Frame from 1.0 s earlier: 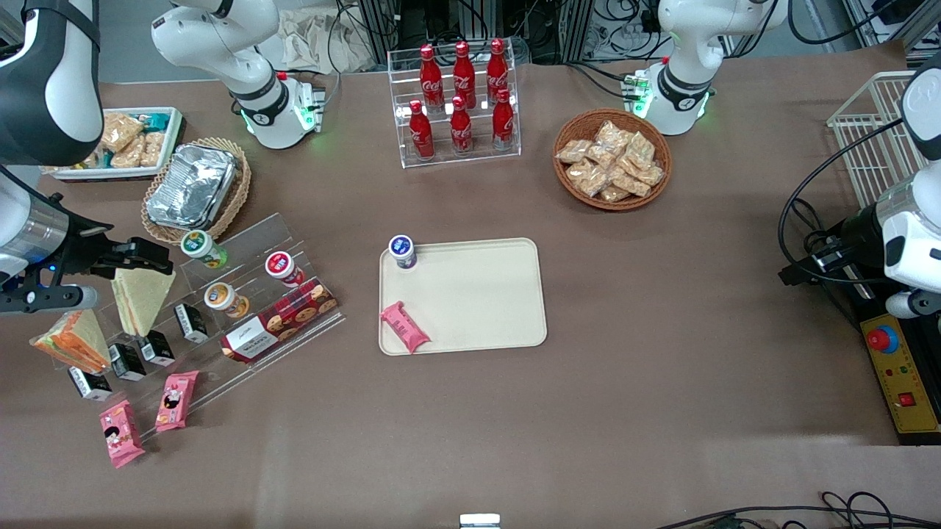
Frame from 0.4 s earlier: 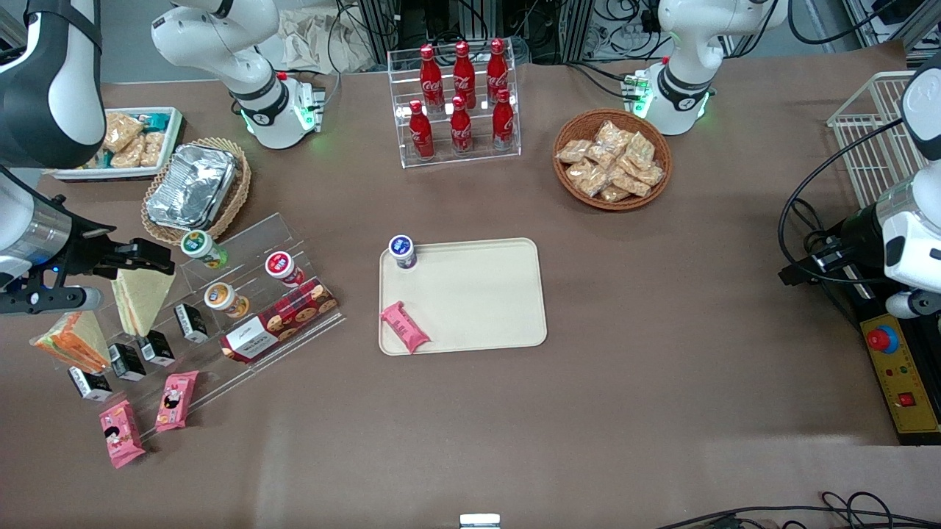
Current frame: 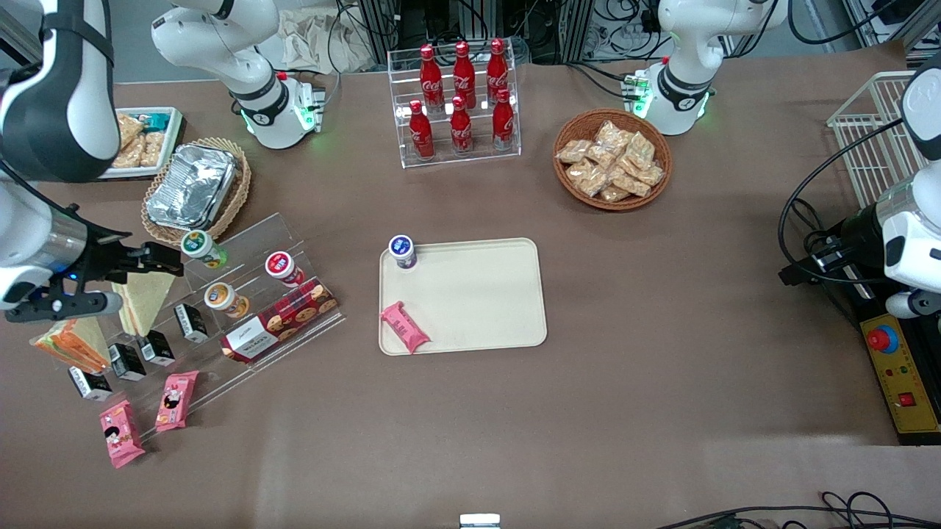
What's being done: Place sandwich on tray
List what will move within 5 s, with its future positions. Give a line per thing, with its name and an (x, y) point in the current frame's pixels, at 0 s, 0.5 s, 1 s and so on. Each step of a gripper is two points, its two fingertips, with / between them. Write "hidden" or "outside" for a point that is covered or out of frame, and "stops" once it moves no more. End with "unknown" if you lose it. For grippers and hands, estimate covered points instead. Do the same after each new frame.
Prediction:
wrapped sandwich with orange filling: (75, 341) (75, 341) (75, 341) (75, 341) (75, 341) (75, 341) (78, 333) (133, 325) (307, 308) (407, 309) (433, 314)
gripper: (128, 278)/(180, 271) (99, 285)/(150, 274) (17, 315)/(73, 291) (17, 340)/(68, 312) (37, 351)/(84, 324) (53, 347)/(77, 332) (41, 341)/(56, 330) (110, 324)/(117, 315) (288, 295)/(292, 284) (420, 314)/(421, 306) (459, 328)/(460, 321)

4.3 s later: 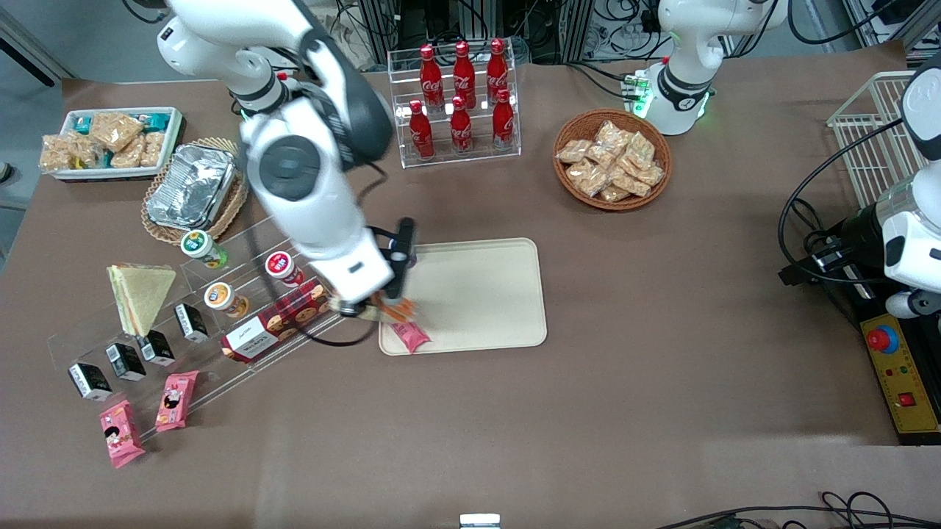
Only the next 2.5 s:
wrapped sandwich with orange filling: (396, 307) (421, 312) (447, 316) (472, 320) stops
gripper: (368, 302)/(371, 292) (449, 321)/(449, 313) (473, 320)/(473, 313) (472, 331)/(473, 309) (360, 351)/(380, 305) (210, 332)/(251, 292)

